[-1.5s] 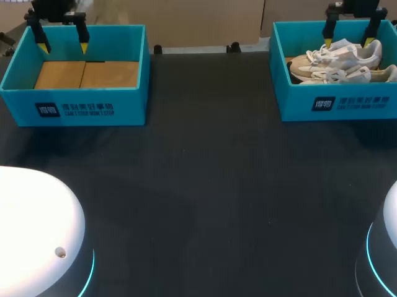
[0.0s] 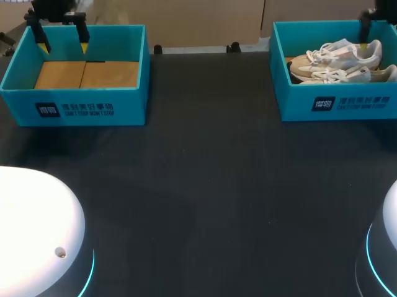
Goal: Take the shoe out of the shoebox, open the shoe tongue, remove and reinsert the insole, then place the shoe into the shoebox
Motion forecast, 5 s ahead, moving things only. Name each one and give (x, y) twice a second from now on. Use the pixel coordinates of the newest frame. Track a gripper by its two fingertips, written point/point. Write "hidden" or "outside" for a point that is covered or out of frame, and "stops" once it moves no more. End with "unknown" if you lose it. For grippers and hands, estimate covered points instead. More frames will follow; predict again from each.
white sneaker: (347, 85) (347, 85) (347, 85) (347, 85) (347, 85) (347, 85) (347, 84) (347, 76) (343, 61) (340, 47) (328, 44)
robot's right gripper: (365, 51)/outside (376, 58)/outside (375, 68)/outside (383, 74)/outside (384, 75)/outside (383, 82)/outside (392, 85)/(396, 84) outside outside outside (387, 42)/(391, 41)

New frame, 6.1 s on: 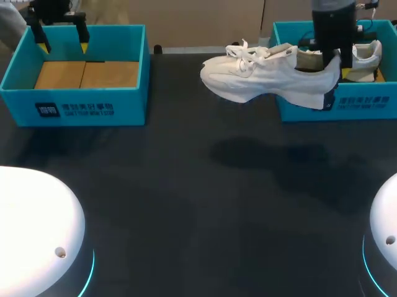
white sneaker: (271, 77) (272, 78) (245, 100) (217, 127) (203, 145) (201, 156) (197, 181) (199, 190) (203, 194) stops
robot's right gripper: (336, 77)/(341, 77) (337, 78)/(342, 78) (312, 97)/(316, 97) (282, 123)/(286, 123) (272, 134)/(276, 133) (268, 145)/(272, 144) (259, 170)/(263, 170) (257, 179)/(260, 178) (261, 185)/(265, 184) (243, 183)/(272, 179) (236, 171)/(269, 154)

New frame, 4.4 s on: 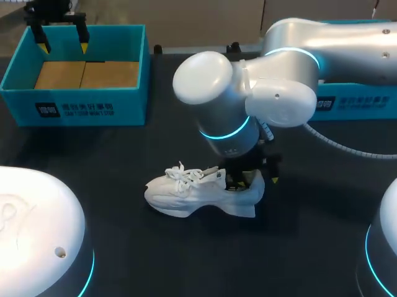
robot's right gripper: (249, 184)/(272, 181) (236, 174)/(270, 160) (243, 167)/(274, 146) (238, 172)/(266, 148) (239, 175)/(253, 142) (250, 177)/(249, 145) (252, 176)/(250, 144) (268, 195)/(260, 164) (279, 193)/(273, 162) (279, 194)/(274, 164) (278, 196)/(274, 166)

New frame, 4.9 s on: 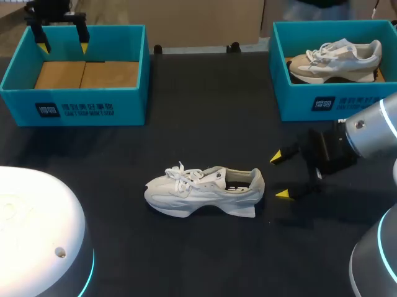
robot's left gripper: (51, 51)/(83, 51) (51, 51)/(83, 51) (51, 51)/(83, 51) (51, 51)/(83, 51) (51, 51)/(83, 51) (51, 51)/(83, 51) (51, 51)/(83, 51) (51, 51)/(83, 51) (51, 51)/(83, 51) (57, 54)/(89, 50) (76, 65)/(110, 57)
robot's right gripper: (278, 196)/(274, 165) (278, 195)/(273, 165) (274, 199)/(270, 170) (257, 202)/(255, 173) (244, 209)/(243, 181) (241, 209)/(240, 182) (242, 205)/(240, 180) (248, 201)/(245, 177) stops

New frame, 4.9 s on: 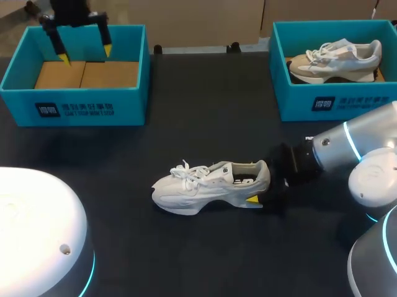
robot's left gripper: (70, 61)/(104, 54) (102, 84)/(136, 75) (130, 106)/(166, 98) (162, 121)/(198, 113) (183, 129)/(219, 119) (189, 129)/(224, 121) (187, 135)/(222, 128) (186, 150)/(222, 145) (197, 171)/(232, 168) (200, 172)/(234, 169) (202, 176)/(235, 174)

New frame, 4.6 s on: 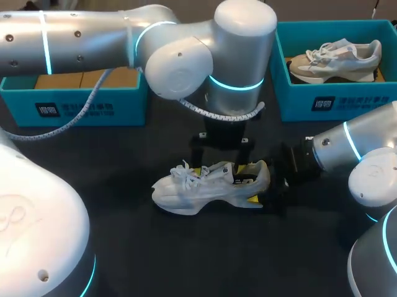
robot's left gripper: (200, 172)/(234, 169) (203, 177)/(235, 175) (195, 179)/(227, 180) (195, 173)/(221, 173) (204, 173)/(206, 173) (187, 174)/(189, 173) (177, 183)/(181, 183) (162, 190)/(175, 188) (152, 196)/(166, 193) (153, 192)/(168, 189) (149, 177)/(181, 169)

